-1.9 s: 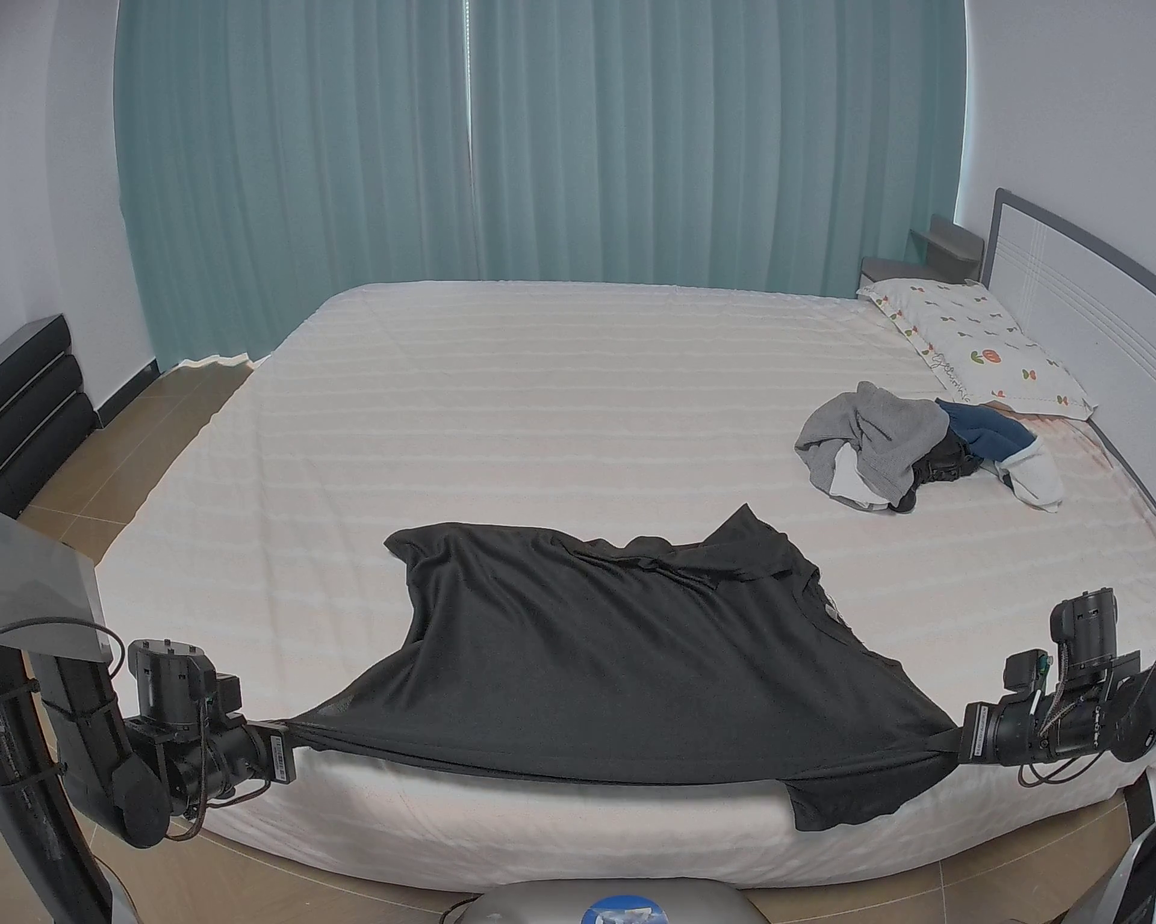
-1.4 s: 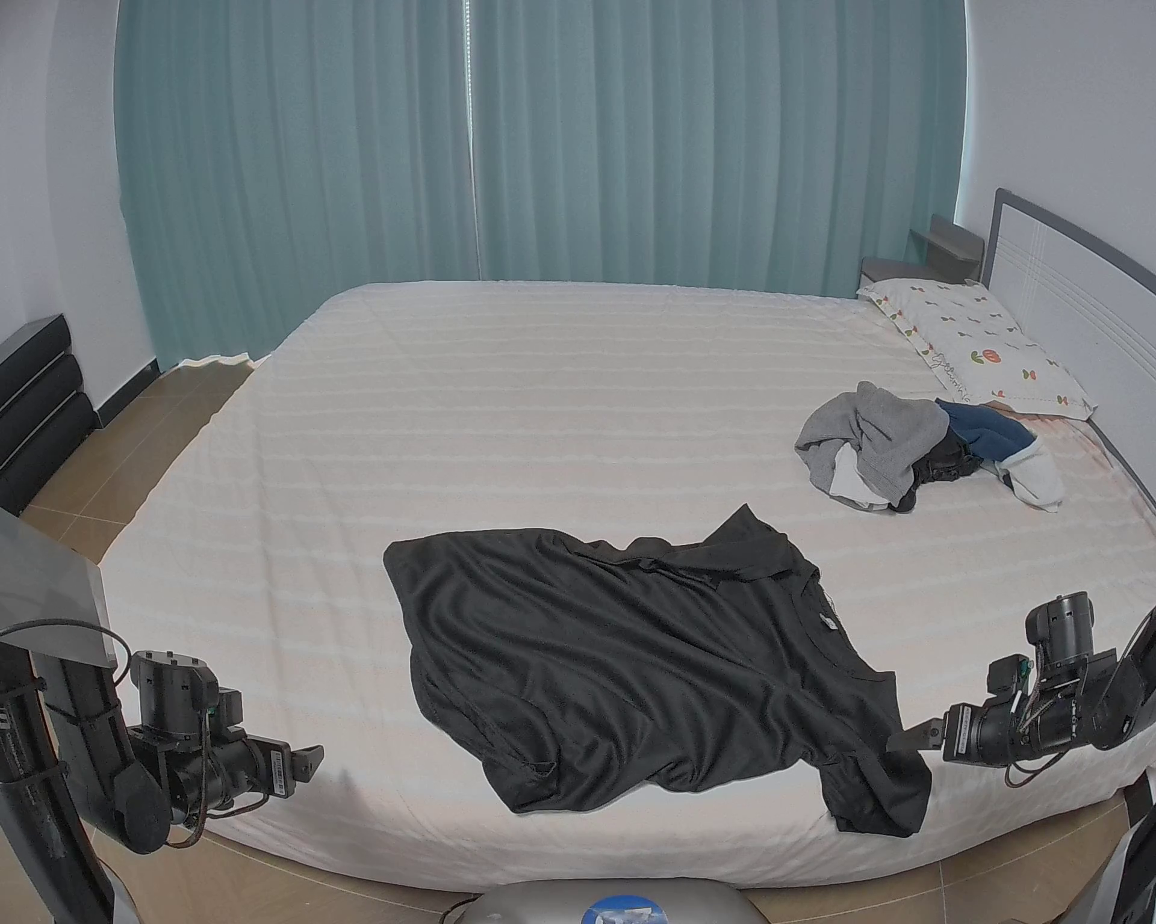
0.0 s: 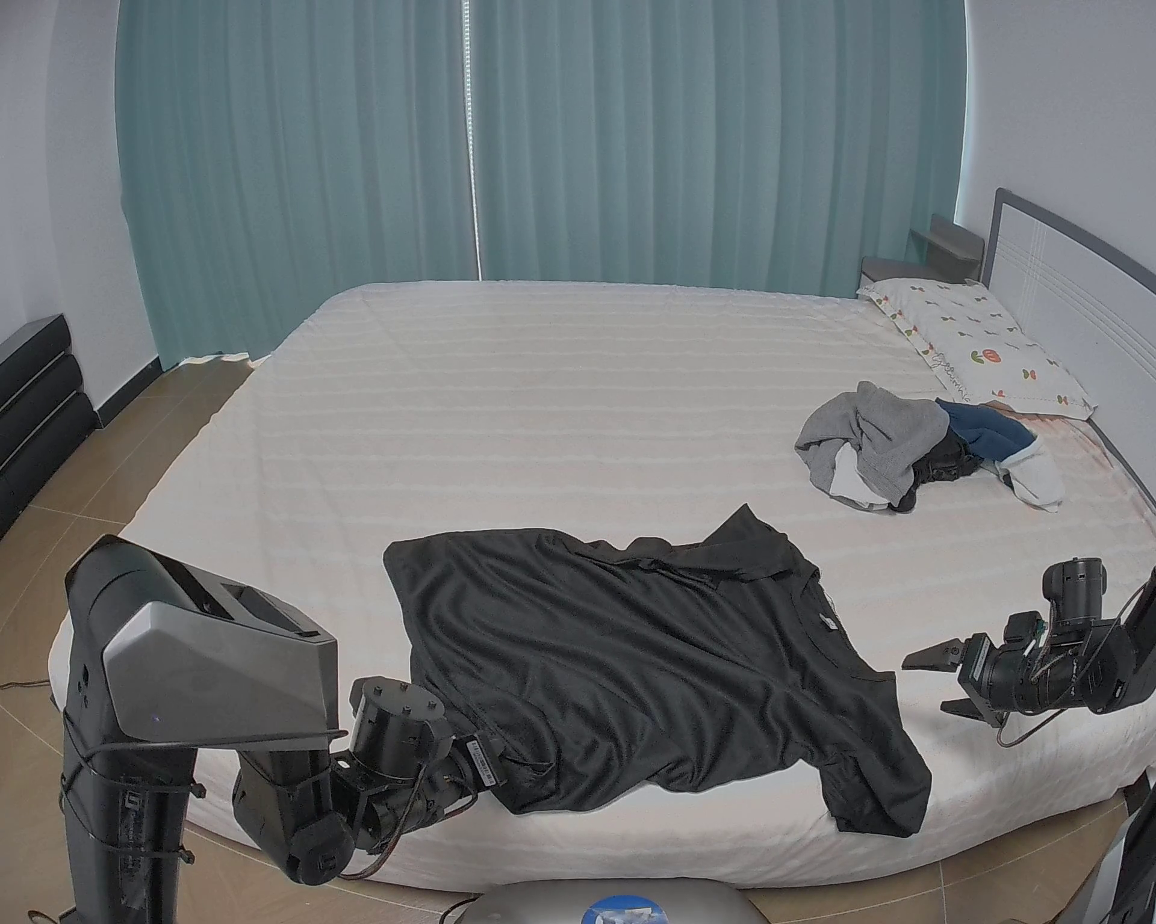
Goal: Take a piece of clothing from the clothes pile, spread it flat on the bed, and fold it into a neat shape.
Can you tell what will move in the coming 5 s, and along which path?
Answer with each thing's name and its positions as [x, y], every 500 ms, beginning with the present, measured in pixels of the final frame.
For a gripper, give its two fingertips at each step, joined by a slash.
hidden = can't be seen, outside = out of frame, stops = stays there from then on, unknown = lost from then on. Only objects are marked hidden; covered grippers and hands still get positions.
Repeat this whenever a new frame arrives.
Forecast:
black T-shirt: [650, 664] [630, 677] [610, 689] [605, 691] [607, 691] [609, 693] [609, 696] [609, 699] [609, 706] [620, 712] [636, 715]
robot's left gripper: [479, 750]/[496, 744] [390, 773]/[394, 773] [294, 774]/[298, 775] [293, 780]/[297, 781] [299, 782]/[303, 782] [304, 778]/[314, 779] [277, 749]/[358, 748] [280, 687]/[354, 666] [279, 670]/[352, 645] [278, 675]/[349, 650] [297, 686]/[365, 656]
robot's right gripper: [908, 656]/[945, 698] [904, 665]/[941, 707] [886, 693]/[928, 730] [853, 732]/[903, 760] [868, 748]/[871, 749] [896, 731]/[899, 732] [873, 693]/[911, 720] [889, 625]/[920, 678] [885, 631]/[916, 684] [876, 639]/[909, 690] [853, 628]/[894, 676]

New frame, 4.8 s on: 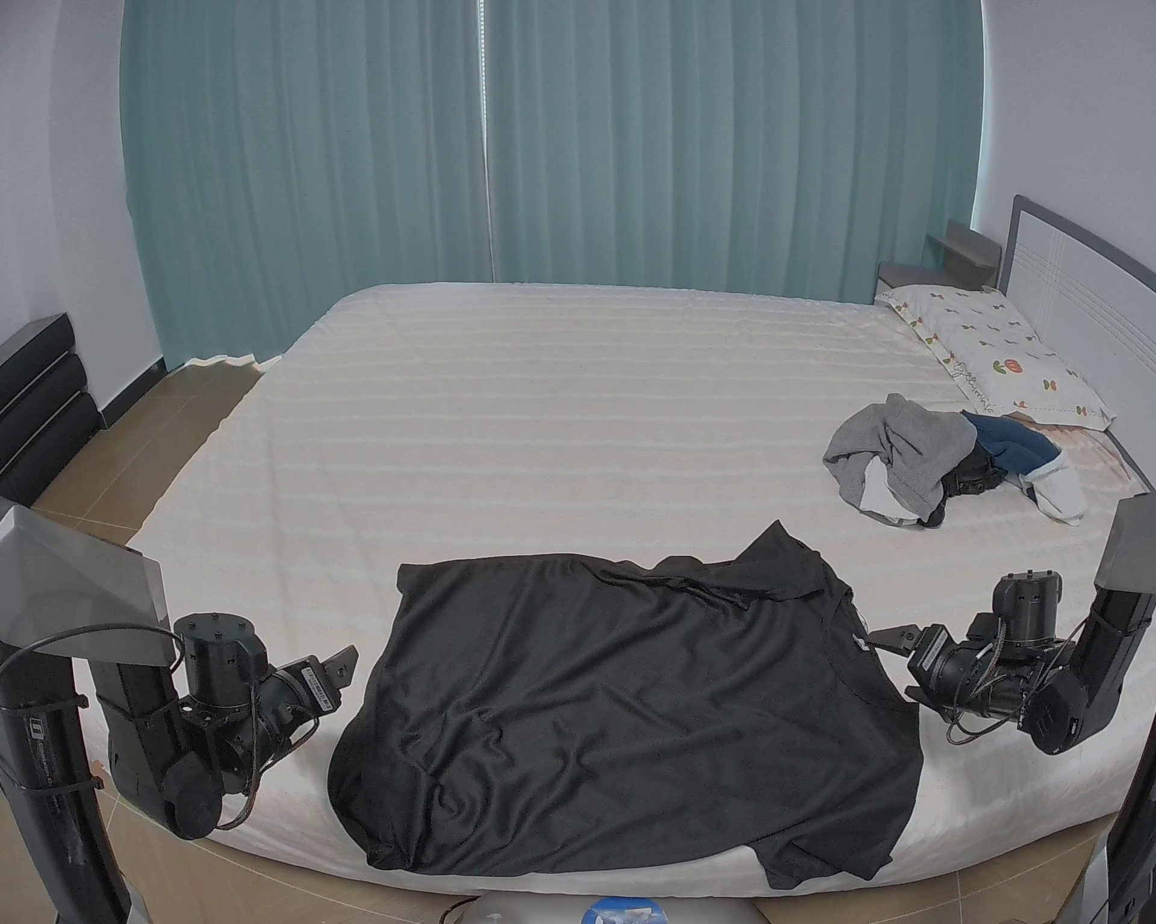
robot's left gripper: [281, 679]/[352, 653] [324, 687]/[380, 641] [362, 696]/[405, 640] [372, 702]/[414, 646] [374, 703]/[416, 648] [374, 700]/[415, 644] [351, 634]/[400, 583] [348, 585]/[406, 539] [382, 577]/[434, 534] [397, 590]/[448, 548] [402, 531]/[404, 528]
robot's right gripper: [872, 632]/[910, 682] [827, 601]/[872, 650] [760, 518]/[805, 573] [750, 543]/[792, 597] [742, 498]/[778, 553] [776, 442]/[800, 497] [796, 479]/[823, 534] [814, 487]/[841, 542] [810, 495]/[838, 550] stops

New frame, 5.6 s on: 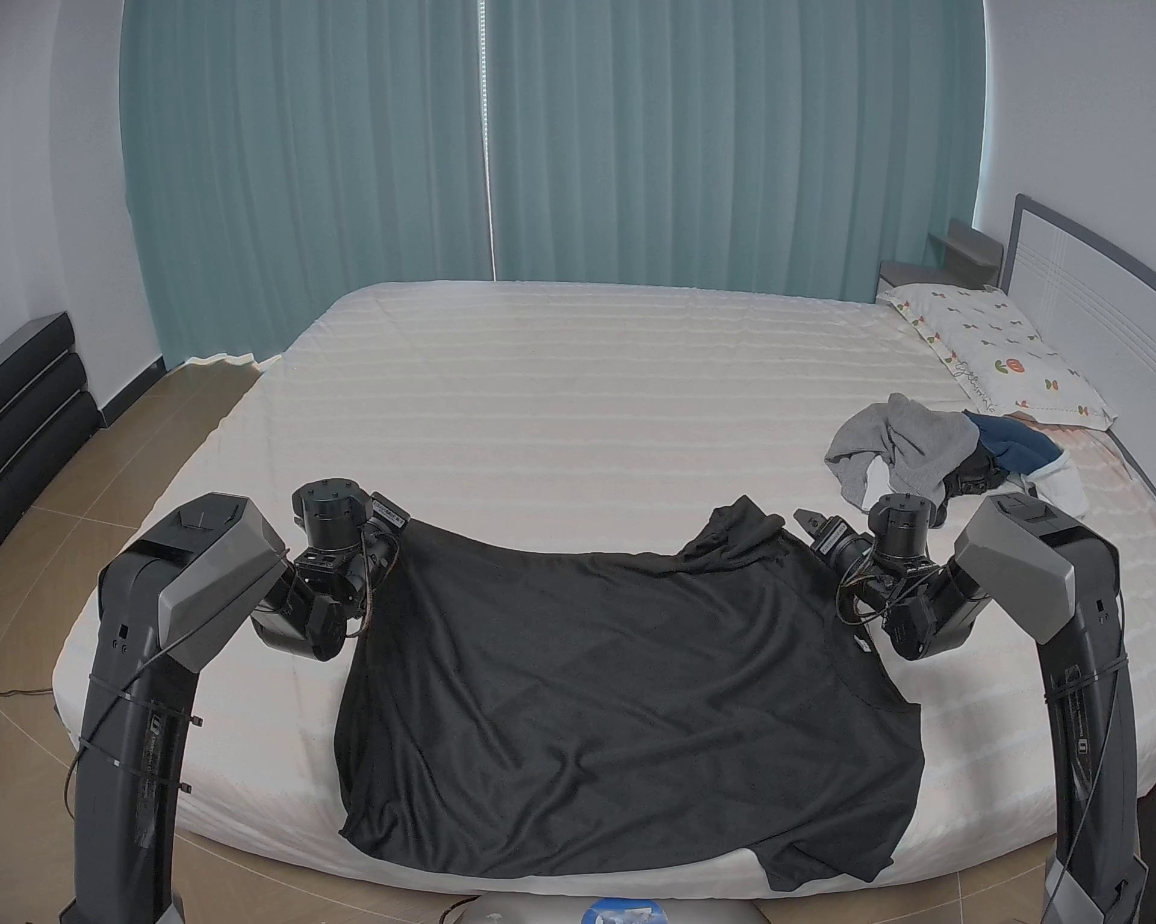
black T-shirt: [623, 700] [623, 699] [623, 698] [622, 696] [624, 681] [629, 659] [629, 669] [629, 673] [629, 666] [629, 655] [627, 639]
robot's left gripper: [384, 515]/[386, 512] [379, 516]/[382, 513] [374, 512]/[376, 509] [372, 510]/[375, 508] [365, 476]/[368, 473] [374, 490]/[377, 488] [362, 526]/[398, 493] [329, 553]/[376, 507] [305, 612]/[346, 554] [317, 686]/[353, 625] [333, 714]/[381, 664]
robot's right gripper: [802, 508]/[842, 548] [779, 511]/[832, 537] [775, 507]/[826, 533] [794, 536]/[808, 543] [827, 489]/[829, 491] [839, 464]/[841, 466] [813, 476]/[848, 501] [828, 490]/[871, 530] [847, 542]/[886, 589] [870, 609]/[895, 662] [862, 627]/[889, 679]

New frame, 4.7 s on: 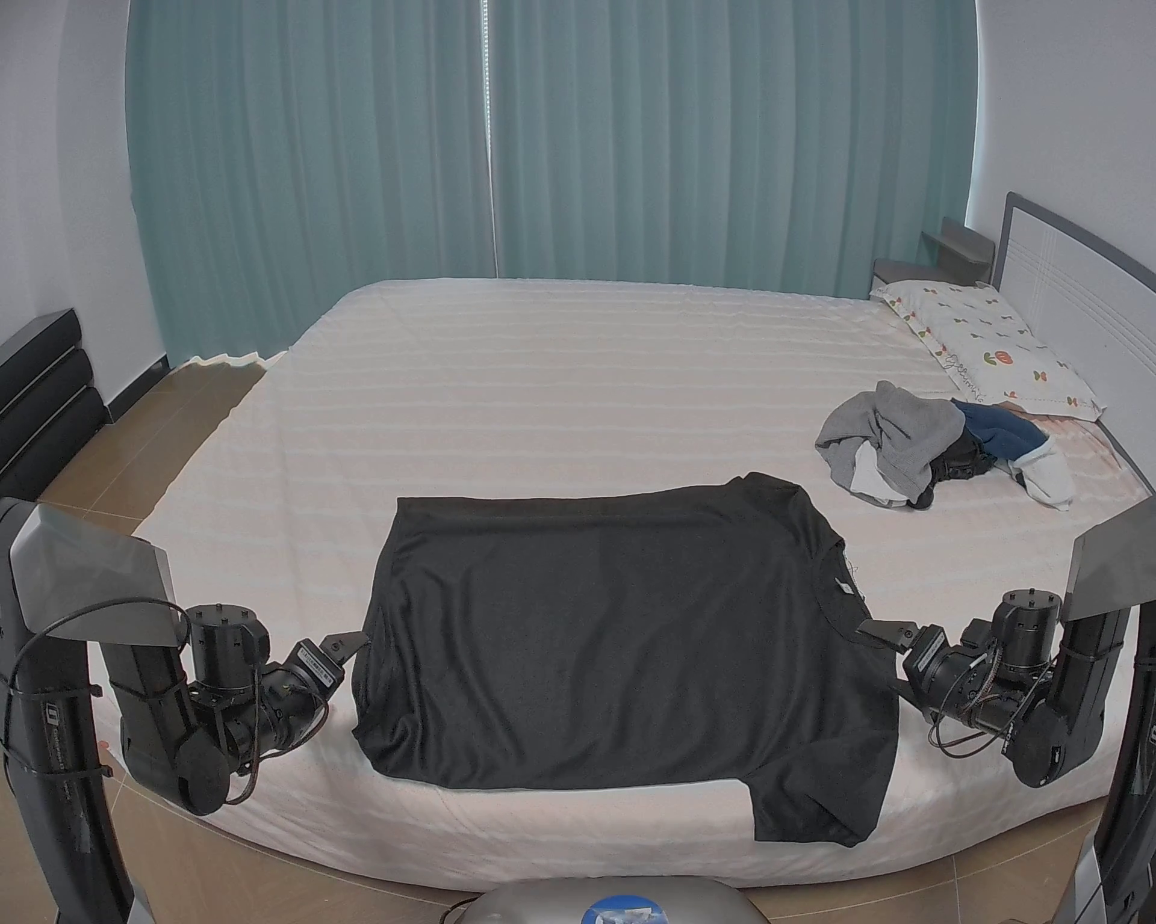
robot's left gripper: [323, 696]/[364, 640] [339, 716]/[389, 667] [358, 714]/[362, 711] [326, 727]/[330, 725] [325, 757]/[328, 755] [325, 774]/[329, 773] [326, 777]/[330, 775] [327, 767]/[331, 765] stops
robot's right gripper: [867, 620]/[892, 673] [862, 629]/[888, 681] [861, 630]/[888, 682] [861, 632]/[889, 683] [868, 643]/[901, 687] [868, 671]/[907, 709] [874, 691]/[885, 702] [885, 667]/[887, 669] [874, 640]/[909, 679] [865, 701]/[908, 726] [846, 734]/[892, 754]

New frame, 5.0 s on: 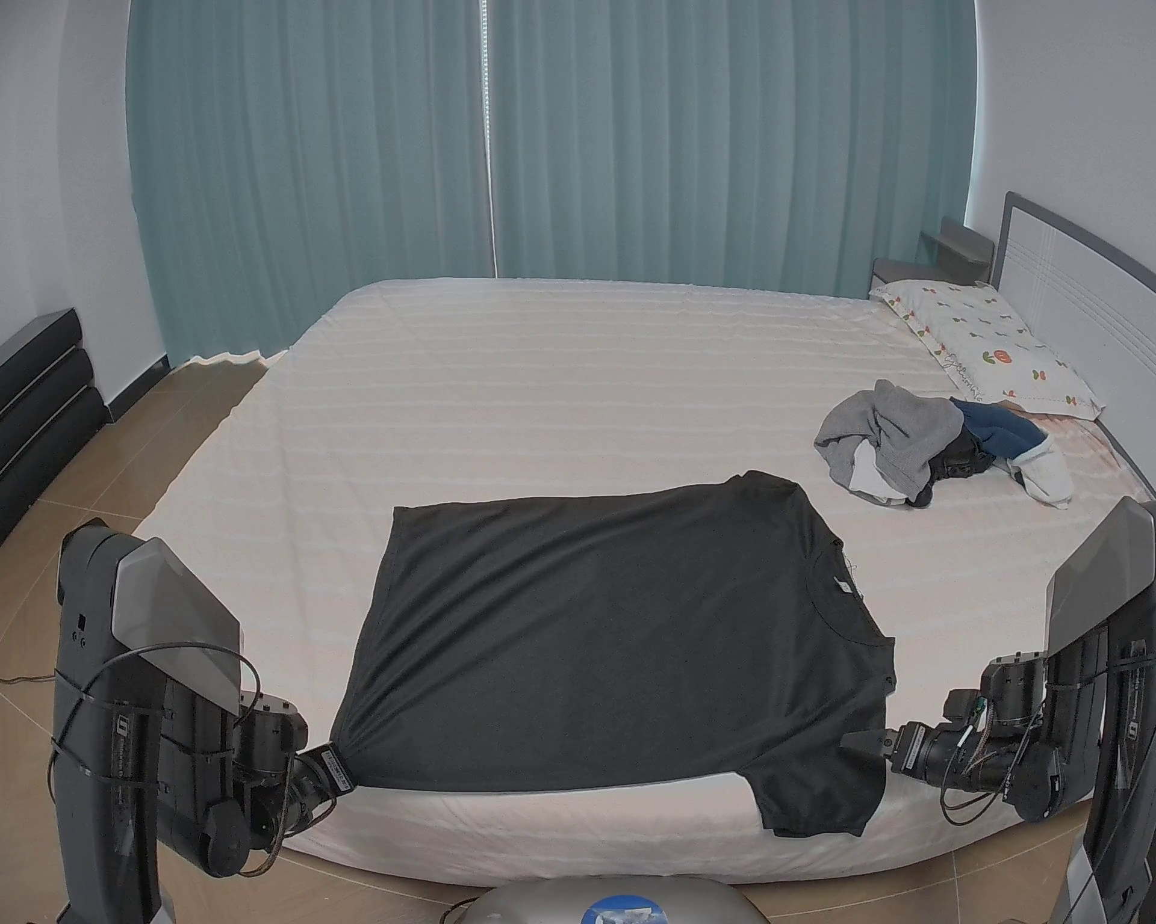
black T-shirt: [621, 642] [621, 642] [624, 642] [630, 647] [636, 659] [637, 674] [638, 691] [640, 709] [640, 712] [639, 691] [637, 671]
robot's left gripper: [324, 762]/[328, 760] [325, 760]/[329, 758] [323, 757]/[327, 756] [323, 756]/[327, 755] [337, 782]/[341, 781] [317, 791]/[322, 790] [304, 821]/[308, 821] [296, 837]/[300, 837] [286, 845]/[291, 846] [292, 741]/[296, 740] [288, 721]/[292, 719]
robot's right gripper: [846, 734]/[892, 754] [870, 753]/[873, 754] [889, 740]/[892, 740] [918, 766]/[920, 767] [923, 792]/[926, 792] [927, 809]/[930, 809] [935, 818]/[938, 818] [945, 831]/[948, 831] [957, 842]/[961, 841] [966, 785]/[969, 785] [975, 717]/[978, 717]

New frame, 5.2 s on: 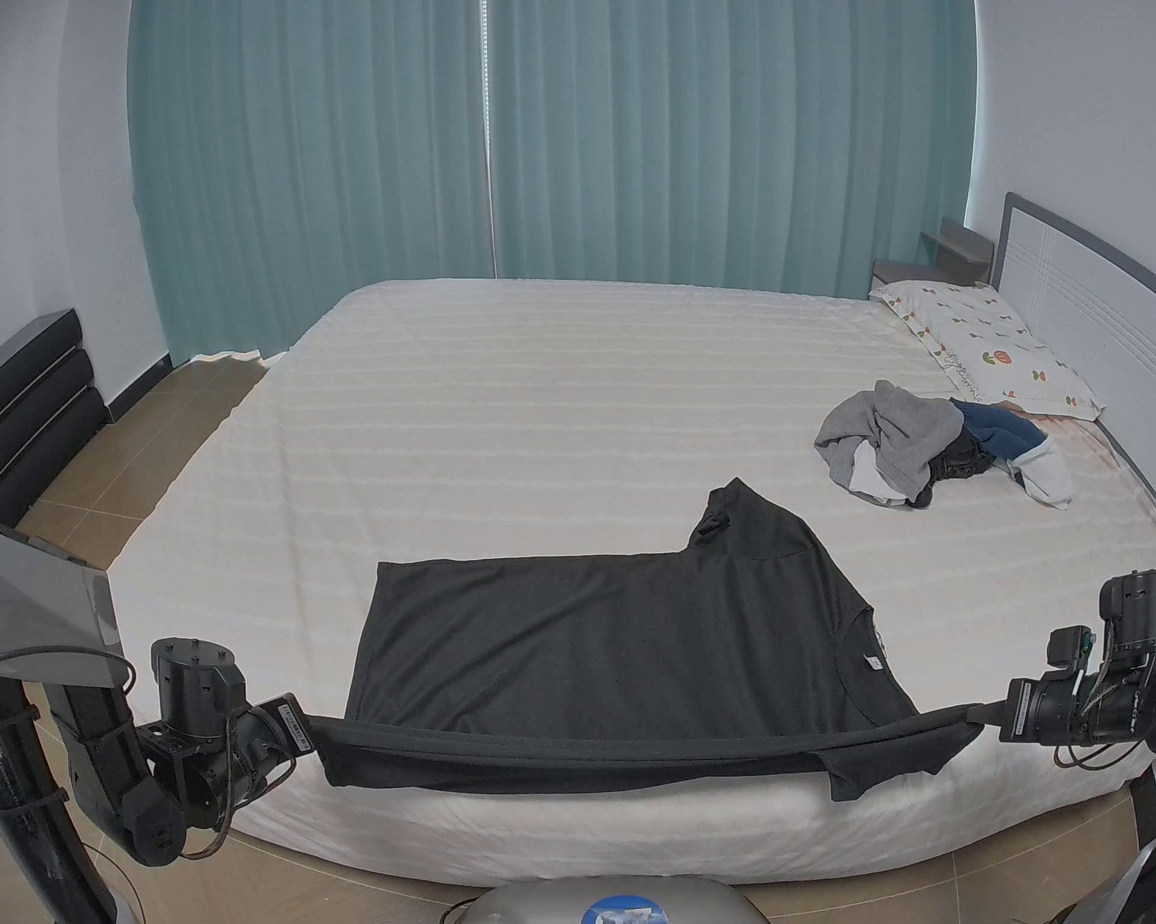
robot's left gripper: [286, 710]/[290, 708] [284, 699]/[288, 698] [288, 682]/[292, 680] [302, 652]/[305, 650] [275, 659]/[279, 657] [269, 672]/[273, 670] [293, 650]/[296, 648] [314, 652]/[318, 651] [332, 651]/[335, 649] [335, 653]/[345, 647] [310, 671]/[364, 628]
robot's right gripper: [975, 705]/[977, 706] [971, 702]/[974, 702] [972, 682]/[975, 682] [967, 667]/[970, 668] [974, 706]/[977, 706] [970, 694]/[974, 694] [944, 663]/[947, 663] [913, 651]/[917, 652] [890, 642]/[893, 643] [880, 635]/[883, 636] [863, 596]/[906, 634]

